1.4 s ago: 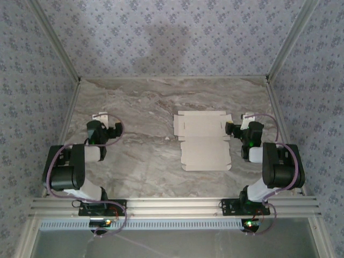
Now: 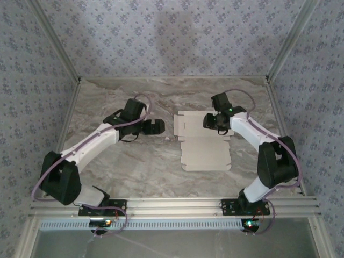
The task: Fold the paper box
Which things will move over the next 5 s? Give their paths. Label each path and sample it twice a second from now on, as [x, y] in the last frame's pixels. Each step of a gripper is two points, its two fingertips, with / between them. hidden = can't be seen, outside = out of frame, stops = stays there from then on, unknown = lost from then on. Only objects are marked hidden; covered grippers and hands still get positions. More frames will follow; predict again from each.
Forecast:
flat cardboard box blank: [204, 140] [196, 141] [187, 142] [179, 144] [175, 143] [172, 142] [171, 142] [171, 142] [169, 141] stops
robot's left gripper: [146, 129]/[162, 127] [149, 128]/[164, 126] [144, 133]/[160, 129] [150, 136]/[163, 130] [159, 148]/[172, 142] [153, 145]/[165, 138] [152, 133]/[165, 128] [148, 154]/[160, 150] [140, 152]/[153, 149] [141, 141]/[151, 140] [144, 160]/[150, 159]
robot's right gripper: [207, 124]/[215, 126] [199, 141]/[204, 142] [181, 146]/[186, 147] [179, 129]/[186, 132] [202, 152]/[207, 154] [187, 161]/[192, 162] [189, 126]/[196, 127] [196, 105]/[203, 106] [192, 110]/[200, 109] [187, 113]/[195, 113] [187, 113]/[194, 114]

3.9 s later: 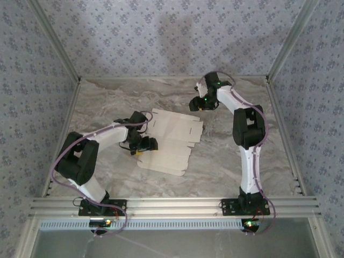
flat cardboard box blank: [169, 141] [168, 141] [167, 141] [163, 141] [157, 142] [154, 140] [155, 130] [158, 118] [163, 113] [170, 113] [176, 113]
robot's left gripper: [142, 153]/[155, 150] [138, 141]/[149, 140] [144, 159]/[151, 158] [140, 157]/[146, 157] [128, 151]/[136, 152] [128, 148]/[135, 149] [129, 148]/[137, 149] [129, 134]/[140, 135] [126, 86]/[143, 95] [136, 80]/[145, 91] [143, 79]/[150, 92]
robot's right gripper: [191, 110]/[200, 109] [187, 113]/[195, 113] [187, 113]/[194, 114] [183, 119]/[190, 120] [182, 128]/[187, 131] [179, 125]/[186, 127] [179, 127]/[184, 128] [184, 117]/[185, 117] [184, 93]/[184, 93] [198, 98]/[198, 97] [201, 96]/[201, 95]

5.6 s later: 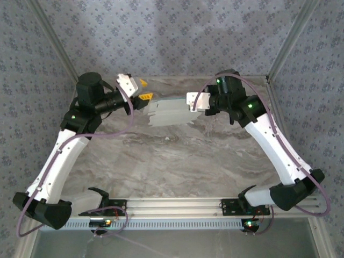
flat cardboard box blank: [174, 111] [175, 117] [173, 116] [170, 115] [171, 115] [169, 115] [167, 119] [165, 120] stops
robot's left gripper: [147, 85]/[152, 94] [156, 97]/[159, 109] [159, 100]/[161, 112] [161, 105]/[162, 110] [158, 106]/[158, 109] [158, 106]/[159, 109] [159, 110]/[159, 110] stops
robot's right gripper: [198, 97]/[198, 97] [199, 101]/[199, 100] [196, 101]/[196, 101] [194, 102]/[194, 101] [194, 102]/[194, 101] [193, 103]/[193, 103] [192, 104]/[192, 103] [191, 106]/[191, 105] [191, 106]/[191, 106] [190, 108]/[190, 107] [182, 117]/[181, 108]

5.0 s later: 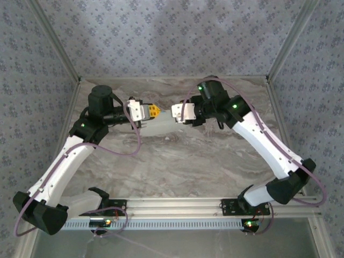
flat cardboard box blank: [163, 122] [162, 122] [162, 122] [161, 121] [162, 119] [166, 119] [177, 119] [187, 114] [196, 109] [200, 112] [202, 118]
robot's left gripper: [160, 111]/[160, 111] [163, 113]/[163, 113] [162, 113]/[162, 113] [163, 114]/[163, 114] [160, 112]/[161, 115] [163, 114]/[163, 114] [164, 115]/[164, 116] [162, 110]/[163, 113] [141, 86]/[144, 92] [153, 91]/[154, 96] [167, 115]/[167, 118]
robot's right gripper: [182, 117]/[181, 108] [169, 115]/[168, 109] [167, 120]/[165, 111] [166, 115]/[166, 115] [167, 113]/[167, 113] [169, 114]/[169, 114] [173, 117]/[172, 107] [180, 112]/[180, 112] [199, 103]/[199, 102] [202, 111]/[203, 110] [206, 113]/[206, 112]

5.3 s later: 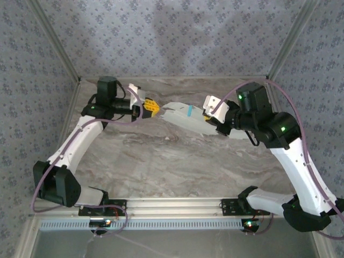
robot's left gripper: [159, 108]/[159, 110] [165, 109]/[165, 114] [167, 112]/[167, 117] [168, 112]/[168, 115] [168, 108]/[168, 112] [167, 109]/[167, 114] [168, 109]/[167, 116] [170, 109]/[169, 117] [168, 107]/[168, 116] [165, 105]/[166, 115] [162, 103]/[163, 113]
robot's right gripper: [205, 116]/[206, 115] [204, 119]/[204, 118] [200, 116]/[200, 115] [199, 117]/[200, 116] [200, 119]/[200, 118] [201, 118]/[202, 117] [202, 118]/[202, 117] [201, 121]/[201, 120] [200, 121]/[200, 120] stops

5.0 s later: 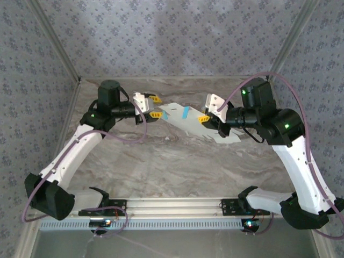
robot's left gripper: [162, 103]/[163, 113] [165, 109]/[165, 117] [167, 115]/[167, 120] [163, 111]/[163, 119] [162, 110]/[162, 120] [159, 108]/[160, 118] [162, 108]/[163, 119] [165, 110]/[165, 120] [166, 117]/[166, 118] [164, 112]/[164, 120] [152, 95]/[155, 105]

